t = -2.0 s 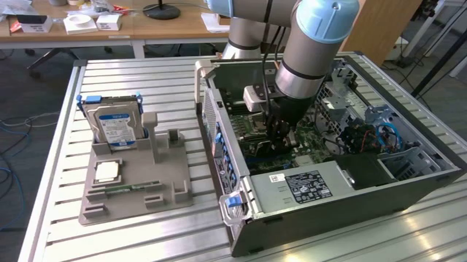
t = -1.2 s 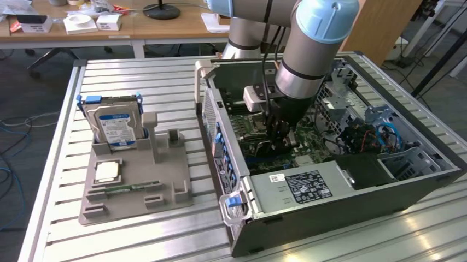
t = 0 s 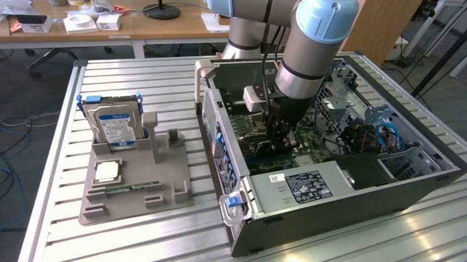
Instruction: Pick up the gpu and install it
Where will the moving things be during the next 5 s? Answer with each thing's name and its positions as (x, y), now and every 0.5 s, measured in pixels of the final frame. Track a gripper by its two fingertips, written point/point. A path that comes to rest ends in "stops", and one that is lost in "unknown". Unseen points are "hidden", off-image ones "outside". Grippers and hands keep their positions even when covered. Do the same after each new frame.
gripper: (267, 145)/(270, 151) (267, 145)/(269, 151) (267, 145)/(269, 151) (267, 145)/(269, 151) (267, 145)/(269, 151) (267, 145)/(269, 151) (266, 143)/(270, 151) (266, 140)/(271, 151) (268, 135)/(273, 145) stops

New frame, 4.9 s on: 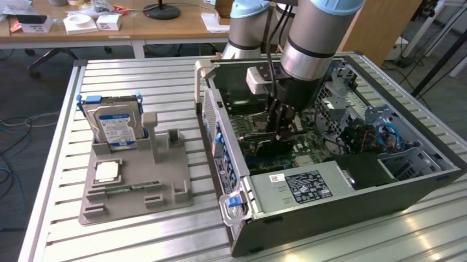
gripper: (269, 131)/(274, 142) (269, 131)/(274, 142) (269, 131)/(274, 142) (270, 134)/(273, 140) (272, 137)/(272, 137) (272, 137)/(272, 137) (269, 137)/(269, 137) (267, 136)/(267, 136) stops

